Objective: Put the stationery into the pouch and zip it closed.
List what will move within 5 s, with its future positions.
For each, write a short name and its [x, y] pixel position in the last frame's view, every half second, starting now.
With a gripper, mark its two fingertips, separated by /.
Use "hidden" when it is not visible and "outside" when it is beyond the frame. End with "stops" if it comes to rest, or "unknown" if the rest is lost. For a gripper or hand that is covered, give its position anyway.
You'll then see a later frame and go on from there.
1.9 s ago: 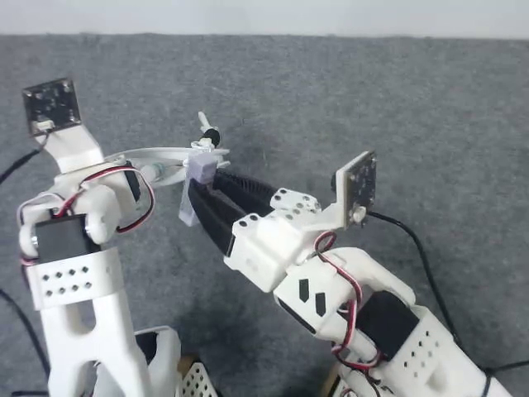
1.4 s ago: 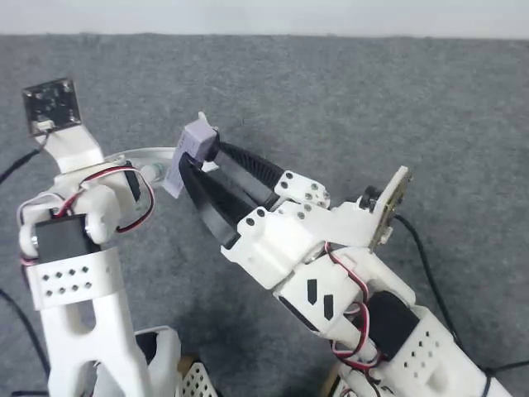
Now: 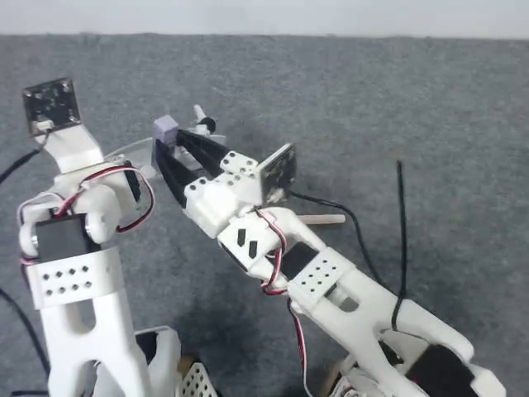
translucent mesh zipper pouch: [165, 161] [168, 175] stops
lavender rectangular eraser: [164, 146] [150, 170] hidden hidden hidden hidden hidden hidden hidden hidden hidden
right gripper: [155, 140]/[174, 131] [142, 174]/[157, 160] [148, 189]/[161, 171] [161, 192]/[175, 174] [175, 195]/[189, 177] [209, 191]/[224, 177] [261, 183]/[276, 174] [284, 185]/[301, 182] [295, 192]/[312, 192] [293, 205]/[314, 204] [299, 211]/[319, 208]

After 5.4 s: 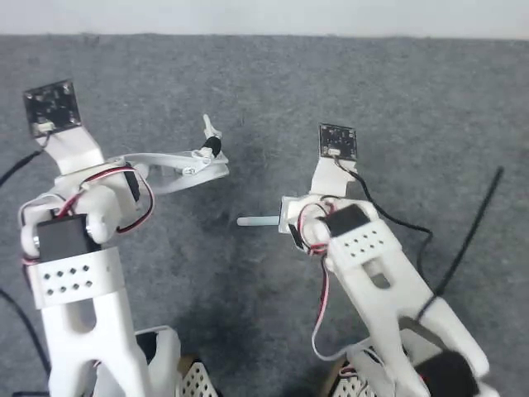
pastel pink and blue pen: [291, 220] [291, 220] [291, 220] [296, 227] [301, 233] [306, 240] [311, 248] [312, 250] [304, 239] [293, 220] [235, 186]
right gripper: [304, 215]/[323, 210] [323, 221]/[333, 203] [333, 228]/[340, 206] [336, 221]/[336, 204] [334, 216]/[335, 203] [329, 213]/[336, 204] [323, 209]/[337, 205] [320, 208]/[336, 206] [313, 196]/[329, 194] [302, 176]/[318, 173] [247, 137]/[267, 136]

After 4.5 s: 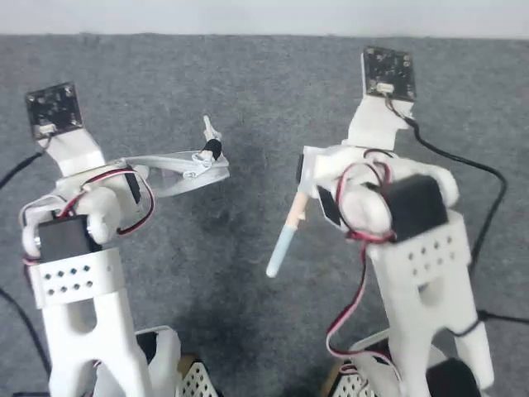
translucent mesh zipper pouch: [169, 175] [169, 175] [169, 175] [169, 176] [170, 179] [172, 176] [174, 173] [173, 173] [174, 172] [180, 172] [186, 172]
pastel pink and blue pen: [293, 220] [235, 186] [202, 157] [187, 138] [182, 153] [162, 180] [158, 176] [158, 175] [160, 174] [166, 174] [172, 174]
left gripper: [133, 175]/[131, 184] [133, 175]/[131, 184] [133, 175]/[132, 184] [134, 176]/[132, 184] [135, 176]/[133, 184] [137, 176]/[135, 184] [138, 176]/[136, 184] [137, 175]/[135, 184] [138, 175]/[136, 184] [144, 176]/[143, 184] [151, 176]/[149, 184]
right gripper: [302, 176]/[318, 173] [247, 137]/[267, 136] [214, 110]/[236, 109] [197, 98]/[219, 97] [184, 131]/[202, 125] [172, 191]/[184, 176] [171, 192]/[192, 164] [185, 194]/[206, 164] [207, 187]/[230, 158] [210, 163]/[237, 138] [214, 138]/[243, 119]

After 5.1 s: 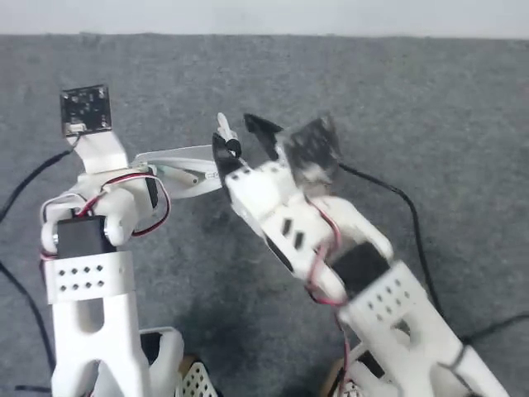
translucent mesh zipper pouch: [187, 172] [187, 172] [190, 173] [190, 172] [190, 172] [190, 172] [190, 172] [190, 172] [190, 172] [203, 171] [219, 170]
pastel pink and blue pen: [174, 174] [174, 175] [178, 177] [179, 176] [179, 176] [179, 176] [179, 176] [179, 176] [179, 176] [195, 179] [216, 182]
left gripper: [152, 176]/[150, 184] [152, 176]/[151, 184] [153, 176]/[151, 184] [153, 176]/[151, 184] [153, 176]/[151, 184] [153, 176]/[151, 184] [153, 176]/[151, 184] [153, 176]/[151, 184] [153, 176]/[151, 184] [183, 174]/[183, 181] [221, 171]/[223, 177]
right gripper: [215, 133]/[245, 115] [209, 142]/[238, 133] [258, 180]/[280, 165] [277, 201]/[302, 184] [256, 213]/[282, 193] [235, 226]/[262, 202] [231, 216]/[257, 194] [228, 209]/[251, 188] [227, 210]/[242, 199] [227, 237]/[241, 226] [229, 270]/[241, 255]

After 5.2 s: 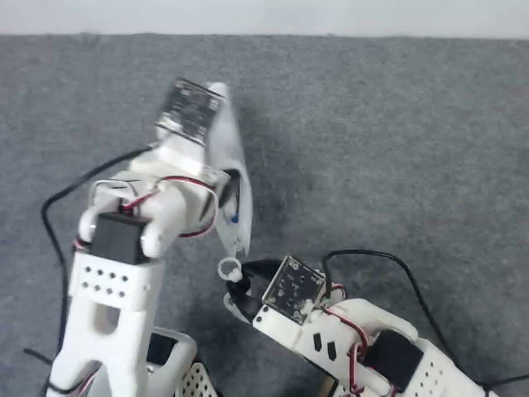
translucent mesh zipper pouch: [225, 170] [256, 191] [288, 212] [303, 200] [314, 192] [314, 192] [315, 191] [314, 187] [308, 179] [305, 176] [304, 177]
pastel pink and blue pen: [225, 184] [254, 193] [283, 203] [294, 191] [301, 187] [301, 187] [301, 186] [299, 184] [293, 182] [289, 182] [288, 182]
left gripper: [236, 170]/[239, 175] [249, 191]/[253, 198] [263, 212]/[268, 220] [217, 194]/[256, 244] [245, 202]/[272, 252] [265, 196]/[285, 245] [289, 204]/[303, 242] [302, 206]/[310, 231] [297, 199]/[302, 214] stops
right gripper: [229, 283]/[241, 266] [241, 277]/[254, 263] [253, 272]/[267, 260] [289, 244]/[305, 234] [312, 226]/[330, 219] [312, 226]/[330, 219] [312, 226]/[330, 219] [312, 219]/[330, 213] [320, 203]/[337, 193] [340, 185]/[356, 178] [352, 184]/[371, 180]

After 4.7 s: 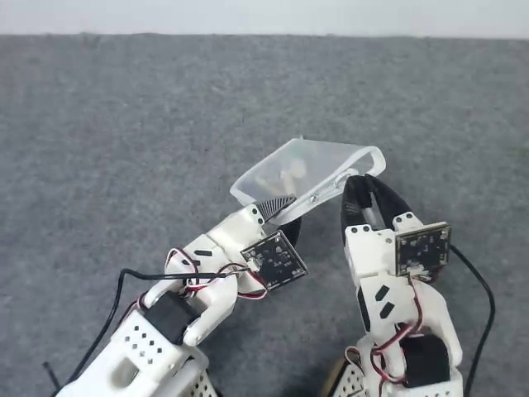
right gripper: [350, 178]/[365, 175] [353, 189]/[374, 183] [356, 200]/[383, 191] [353, 202]/[384, 190] [350, 188]/[372, 180] [362, 184]/[384, 180] [381, 189]/[412, 184] [349, 211]/[380, 199] [315, 231]/[344, 215] [321, 209]/[342, 198] [352, 192]/[365, 187]

